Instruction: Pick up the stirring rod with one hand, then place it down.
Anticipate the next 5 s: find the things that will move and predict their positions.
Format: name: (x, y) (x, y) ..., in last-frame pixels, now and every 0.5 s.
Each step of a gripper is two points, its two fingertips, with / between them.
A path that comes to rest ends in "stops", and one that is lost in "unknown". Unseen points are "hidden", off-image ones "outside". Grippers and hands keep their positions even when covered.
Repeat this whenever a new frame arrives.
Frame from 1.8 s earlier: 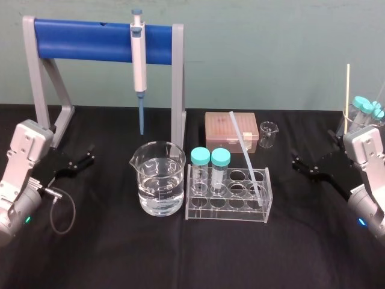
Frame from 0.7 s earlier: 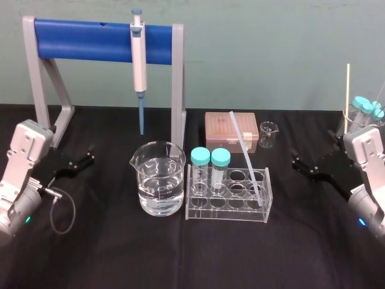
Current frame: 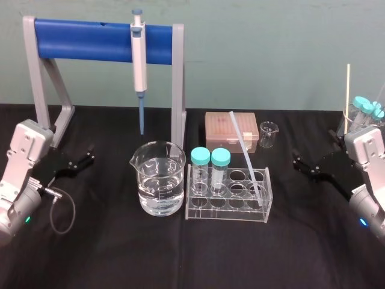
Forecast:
translucent white stirring rod: (246, 158) (246, 158) (246, 158) (246, 158) (246, 158) (246, 158) (246, 158) (248, 158) (250, 156) (251, 151) (254, 145)
robot's right gripper: (292, 149)/(326, 133) (284, 138)/(315, 121) (249, 131)/(277, 114) (227, 128)/(254, 113) (219, 133)/(245, 118) (216, 134)/(243, 120) (219, 132)/(241, 120) (226, 129)/(235, 124) (231, 127)/(233, 126) (235, 117)/(238, 115) (237, 122)/(239, 121)

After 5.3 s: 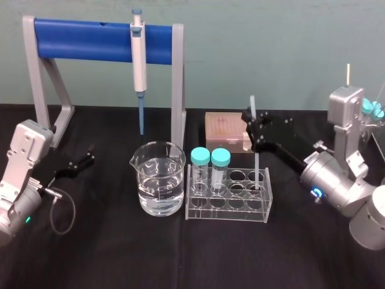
translucent white stirring rod: (256, 143) (269, 107) (278, 97) (279, 103) (277, 107) (276, 108) (275, 109) (274, 109) (274, 109) (271, 114) (267, 119)
robot's right gripper: (242, 110)/(245, 108) (261, 66)/(264, 64) (269, 60)/(272, 58) (268, 69)/(271, 67) (266, 73)/(269, 71) (265, 73)/(268, 71) (264, 74)/(267, 72) (263, 74)/(266, 73) (263, 75)/(266, 73) (261, 76)/(264, 75) (255, 93)/(258, 91)

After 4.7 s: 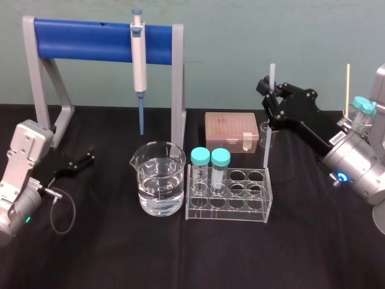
translucent white stirring rod: (269, 116) (266, 122) (262, 128) (257, 136) (254, 146) (253, 150) (253, 152) (252, 153) (248, 156) (246, 159) (246, 159)
robot's right gripper: (258, 81)/(261, 79) (255, 95)/(258, 93) (253, 95)/(255, 94) (246, 105)/(248, 104) (241, 116)/(244, 114) (241, 120)/(244, 119) (240, 121)/(243, 120) (240, 122)/(243, 121) (234, 123)/(245, 117) (228, 126)/(251, 114) (242, 110)/(272, 99)

